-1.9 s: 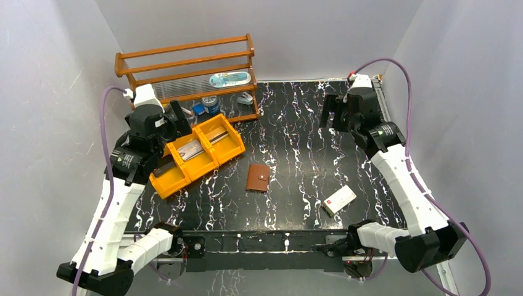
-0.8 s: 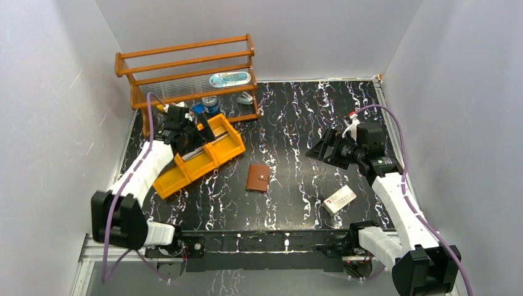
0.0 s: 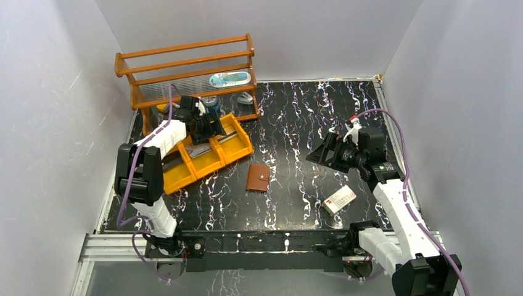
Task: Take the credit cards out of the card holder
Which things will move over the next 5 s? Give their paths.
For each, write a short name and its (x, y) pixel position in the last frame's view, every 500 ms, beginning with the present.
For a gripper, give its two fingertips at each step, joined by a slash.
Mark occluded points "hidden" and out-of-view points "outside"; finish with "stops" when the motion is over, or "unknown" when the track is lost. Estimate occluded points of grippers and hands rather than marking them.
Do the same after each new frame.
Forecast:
yellow three-compartment bin: (204, 154) (228, 149) (242, 146) (247, 146) (247, 146) (247, 146) (255, 147) stops
robot's left gripper: (211, 140)/(227, 134) (241, 136)/(256, 134) (254, 133)/(272, 133) (209, 132)/(231, 128) (194, 156)/(215, 148) (199, 157)/(219, 150) (211, 154)/(229, 149) (202, 153)/(222, 147) (186, 160)/(207, 151) (182, 165)/(204, 157) (183, 166)/(204, 158)
robot's right gripper: (307, 157)/(324, 162) (307, 160)/(323, 166) (307, 162)/(323, 168) (305, 163)/(321, 171) (296, 149)/(312, 158) (279, 141)/(295, 147) (286, 151)/(303, 156) (299, 149)/(319, 154) (271, 170)/(291, 171) (259, 175)/(276, 174) (262, 182)/(271, 181)

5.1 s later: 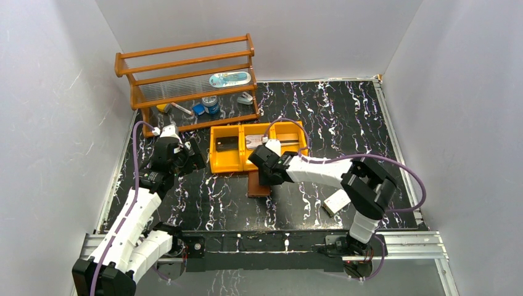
brown leather card holder: (259, 184) (258, 194) stops
small white box: (339, 200) (339, 200) (339, 200) (340, 199) (345, 194) (348, 191) (355, 187) (362, 184) (368, 181) stops
robot's left gripper: (183, 166)/(204, 158) (183, 166)/(205, 158) (185, 166)/(207, 159) (186, 166)/(207, 160) (186, 167)/(207, 160) (187, 167)/(208, 160) (200, 169)/(218, 164) (196, 172)/(216, 167) (186, 172)/(207, 165) stops
robot's right gripper: (263, 182)/(271, 182) (265, 202)/(277, 201) (279, 191)/(303, 194) (314, 190)/(336, 203) (316, 174)/(336, 187) (321, 183)/(341, 196) (310, 174)/(329, 183) (253, 194)/(274, 194) (260, 195)/(276, 196) (263, 193)/(271, 193) (268, 199)/(276, 200)

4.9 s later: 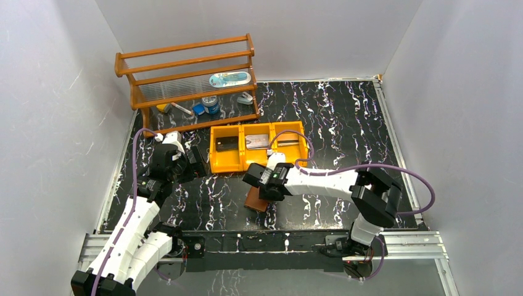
robot's left gripper: (187, 172)/(208, 166) (187, 172)/(208, 166) (187, 172)/(209, 166) (187, 172)/(209, 166) (187, 172)/(209, 167) (187, 172)/(209, 166) (192, 172)/(213, 167) (217, 173)/(231, 172) (236, 188)/(250, 188) (254, 193)/(266, 193) (261, 202)/(267, 203)
robot's right gripper: (265, 195)/(274, 196) (270, 202)/(279, 202) (269, 195)/(273, 196) (276, 196)/(277, 196) (268, 188)/(269, 188) (248, 191)/(249, 191) (274, 193)/(275, 193) (284, 200)/(285, 201) (281, 198)/(282, 199) stops

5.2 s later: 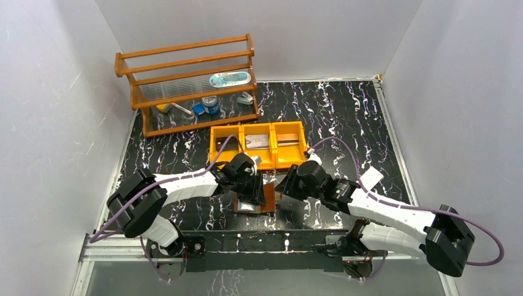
robot's left gripper: (261, 203)/(267, 203) (260, 202)/(266, 202) (253, 194)/(262, 195) (246, 194)/(260, 195) (247, 196)/(260, 197) (245, 194)/(259, 196) (245, 193)/(260, 195) (249, 195)/(261, 196) (264, 199)/(271, 200) (267, 204)/(271, 204) (267, 205)/(272, 206)
robot's right gripper: (276, 188)/(283, 191) (270, 191)/(273, 192) (272, 198)/(275, 199) (270, 198)/(273, 198) (270, 198)/(273, 199) (269, 198)/(273, 199) (269, 198)/(272, 199) (269, 197)/(272, 198) (268, 193)/(273, 195) (273, 183)/(276, 185) (265, 190)/(268, 191)

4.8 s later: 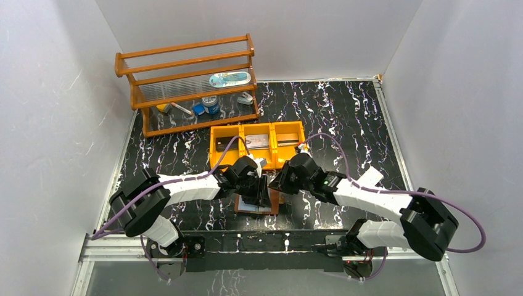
robot's left gripper: (267, 205)/(272, 205) (266, 204)/(272, 204) (244, 197)/(258, 199) (243, 198)/(256, 200) (243, 198)/(257, 200) (247, 194)/(260, 196) (244, 196)/(258, 198) (244, 196)/(258, 199) (247, 197)/(259, 199) (258, 200)/(269, 202) (259, 201)/(270, 202)
robot's right gripper: (270, 185)/(272, 186) (267, 194)/(270, 195) (268, 195)/(271, 196) (268, 196)/(271, 197) (267, 196)/(270, 198) (266, 197)/(269, 198) (266, 197)/(269, 198) (265, 197)/(268, 198) (265, 197)/(268, 198) (264, 196)/(269, 198) (265, 191)/(272, 194)

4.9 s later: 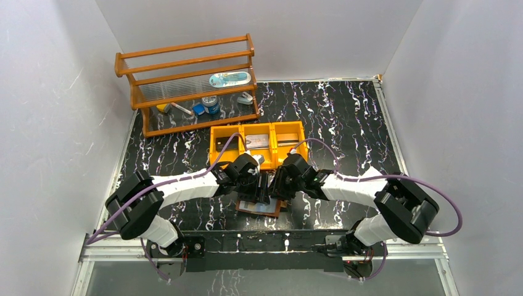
robot's left gripper: (259, 201)/(270, 202) (259, 202)/(269, 204) (258, 202)/(269, 203) (254, 197)/(267, 198) (258, 201)/(270, 202) (266, 200)/(277, 201) (274, 202)/(285, 203) (271, 199)/(280, 200) (255, 191)/(266, 193) (230, 192)/(242, 191) (218, 188)/(231, 186)
robot's right gripper: (265, 193)/(272, 195) (262, 191)/(272, 195) (264, 194)/(268, 196) (265, 194)/(269, 196) (266, 194)/(271, 197) (271, 189)/(279, 194) (290, 190)/(296, 195) (286, 187)/(291, 190) (274, 184)/(278, 186) (257, 188)/(265, 190) (247, 195)/(264, 195)

